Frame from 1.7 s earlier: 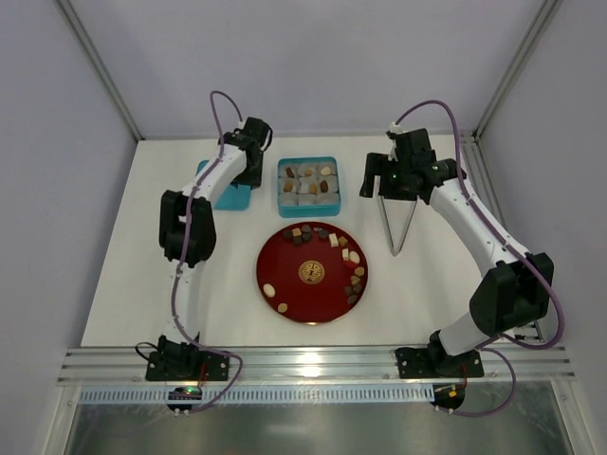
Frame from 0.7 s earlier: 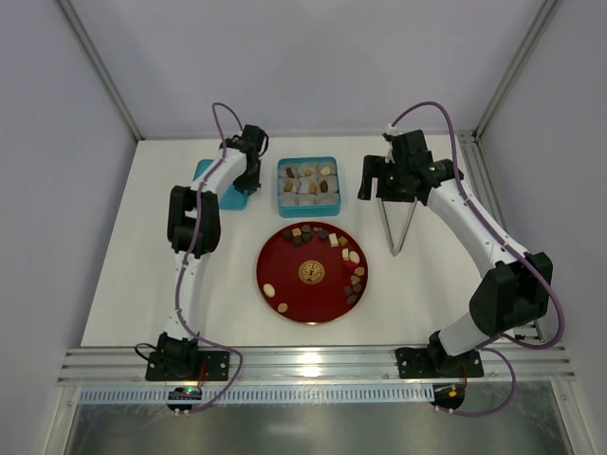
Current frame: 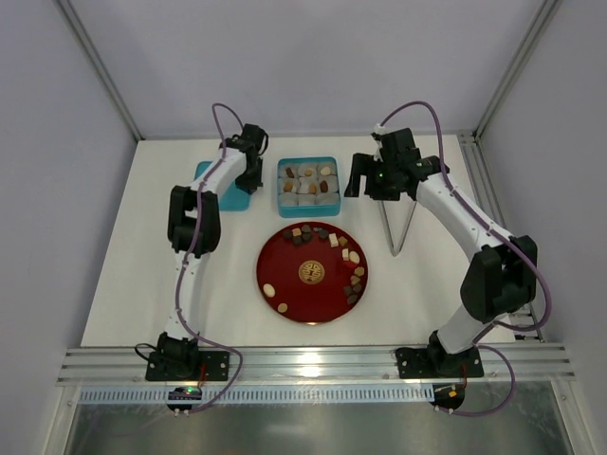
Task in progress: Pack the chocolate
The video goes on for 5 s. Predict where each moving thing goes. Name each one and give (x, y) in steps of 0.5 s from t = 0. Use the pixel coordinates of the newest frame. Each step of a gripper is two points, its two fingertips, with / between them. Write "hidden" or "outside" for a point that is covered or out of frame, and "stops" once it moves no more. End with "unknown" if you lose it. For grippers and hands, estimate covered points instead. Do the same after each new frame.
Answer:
teal square lid: (222, 186) (225, 192) (228, 195) (228, 196) (229, 197) (230, 199) (232, 199) (234, 199) (236, 192) (249, 178) (278, 170)
robot's left gripper: (251, 194)/(252, 194) (253, 193)/(254, 193) (254, 195)/(254, 195) (254, 193)/(254, 193) (254, 194)/(254, 194) (254, 195)/(255, 195) (256, 196)/(257, 196) (259, 198)/(260, 198) (246, 190)/(260, 190) (219, 172)/(249, 171) (218, 171)/(251, 170)
robot's right gripper: (346, 194)/(373, 197) (315, 170)/(335, 179) (282, 164)/(297, 176) (267, 162)/(279, 174) (254, 175)/(266, 185) (249, 175)/(260, 185) (247, 178)/(255, 185) (250, 184)/(253, 186) (252, 185)/(254, 187) (263, 151)/(265, 153) (307, 156)/(308, 158)

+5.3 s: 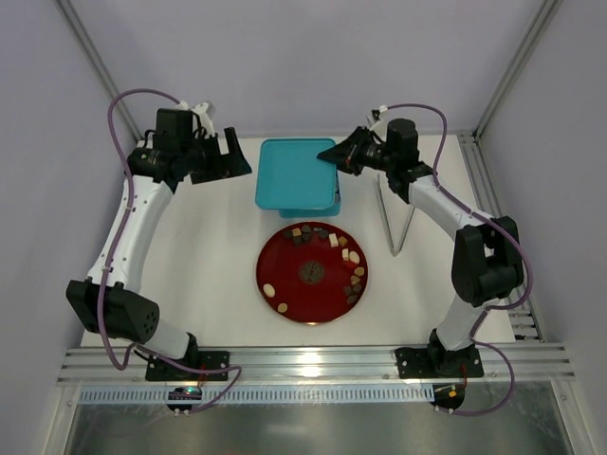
teal square lid: (296, 174) (297, 180) (298, 175) (314, 159) (319, 155) (319, 164) (317, 165) (313, 164) (313, 162) (310, 158) (304, 135)
robot's left gripper: (223, 176)/(252, 170) (247, 174)/(269, 166) (238, 170)/(263, 168) (261, 178)/(293, 205) (289, 168)/(313, 197) (302, 167)/(317, 194) (306, 170)/(316, 187) (312, 176)/(313, 178) (312, 172)/(314, 174) (313, 176)/(314, 179) (296, 151)/(299, 153)
robot's right gripper: (318, 157)/(319, 158) (318, 162)/(318, 164) (321, 160)/(322, 162) (341, 147)/(342, 149) (351, 146)/(353, 148) (346, 150)/(347, 153) (345, 151)/(346, 154) (342, 151)/(343, 153) (335, 146)/(344, 159) (338, 112)/(354, 136) (367, 93)/(384, 115)

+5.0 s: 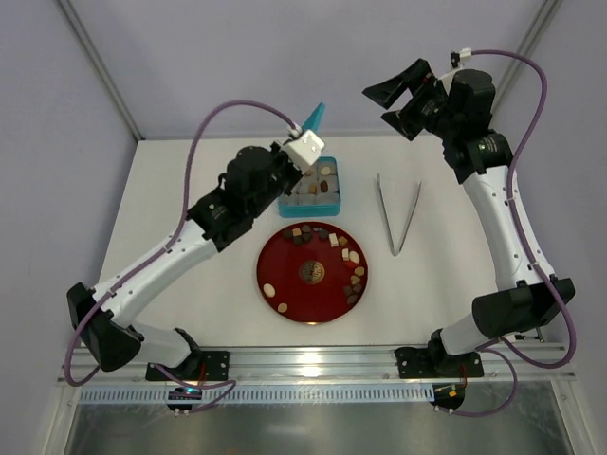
teal square lid: (304, 134) (298, 143) (312, 151) (308, 156) (309, 164) (308, 172) (306, 175) (303, 170) (305, 175) stops
robot's left gripper: (298, 155)/(301, 157) (294, 138)/(296, 138) (303, 145)/(304, 144) (296, 148)/(296, 147) (298, 158)/(298, 156) (296, 163)/(297, 162) (294, 168)/(295, 167) (290, 163)/(290, 161) (294, 168)/(294, 167) stops
robot's right gripper: (366, 92)/(382, 114) (357, 131)/(379, 147) (348, 154)/(369, 167) (336, 168)/(357, 179) (337, 168)/(357, 179) (334, 171)/(353, 181) (331, 173)/(350, 183) stops

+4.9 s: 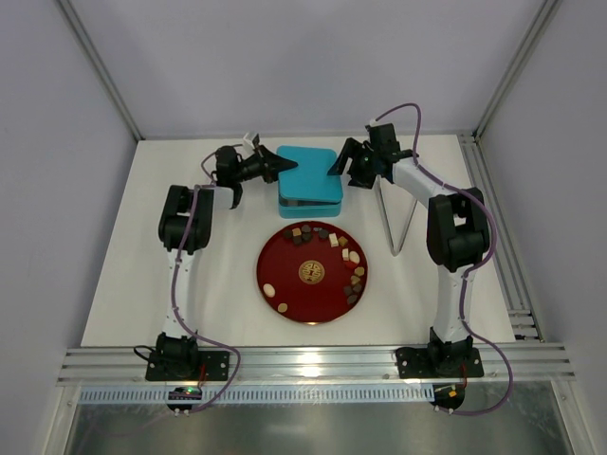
robot's left gripper: (298, 167)/(297, 165) (299, 169)/(298, 167) (297, 170)/(297, 167) (293, 174)/(293, 166) (288, 177)/(288, 168) (282, 176)/(282, 168) (279, 177)/(279, 170) (277, 179)/(277, 171) (275, 184)/(276, 176) (274, 186)/(276, 180) (275, 191)/(276, 186)

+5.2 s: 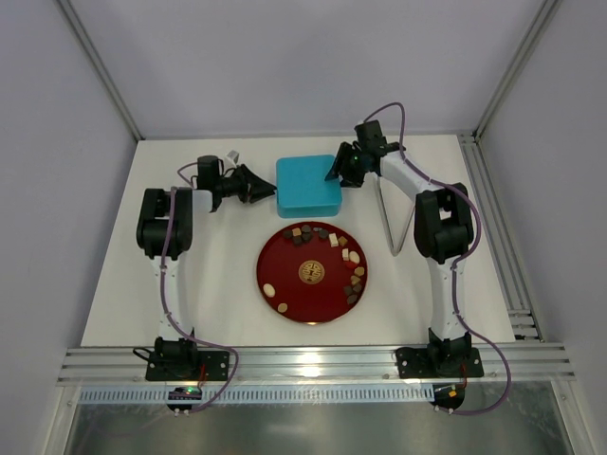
robot's left gripper: (275, 192)/(276, 188) (274, 195)/(275, 192) (274, 201)/(275, 199) (268, 197)/(271, 191) (264, 174)/(271, 164) (273, 179)/(284, 172) (274, 174)/(286, 169) (272, 172)/(285, 167) (272, 172)/(286, 167) stops
robot's right gripper: (326, 180)/(338, 186) (326, 179)/(338, 184) (325, 178)/(337, 183) (327, 181)/(340, 186) (327, 181)/(340, 185) (328, 181)/(341, 185) (326, 175)/(344, 180) (320, 169)/(342, 175) (313, 155)/(335, 163) (312, 160)/(335, 168) (315, 160)/(337, 168)

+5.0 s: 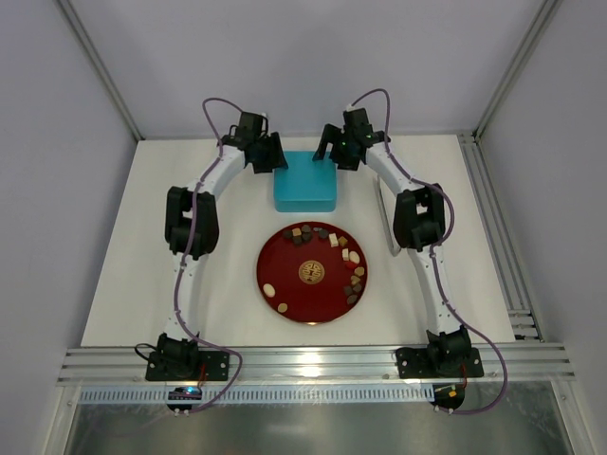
teal square lid: (304, 176) (304, 176) (310, 188) stops
teal box of chocolates: (304, 183) (304, 183) (310, 194) stops
robot's left gripper: (274, 174)/(288, 171) (276, 180)/(290, 176) (280, 194)/(294, 191) (271, 195)/(289, 192) (266, 183)/(284, 180) (270, 176)/(285, 172) (272, 175)/(285, 172) (274, 174)/(286, 172) (274, 174)/(286, 172) (272, 175)/(284, 173) (259, 181)/(277, 178)
robot's right gripper: (315, 160)/(337, 168) (317, 164)/(334, 169) (325, 183)/(341, 187) (327, 182)/(346, 186) (328, 174)/(347, 179) (324, 169)/(344, 174) (322, 173)/(341, 177) (322, 173)/(339, 177) (326, 174)/(340, 177) (329, 175)/(340, 178) (332, 169)/(351, 175)

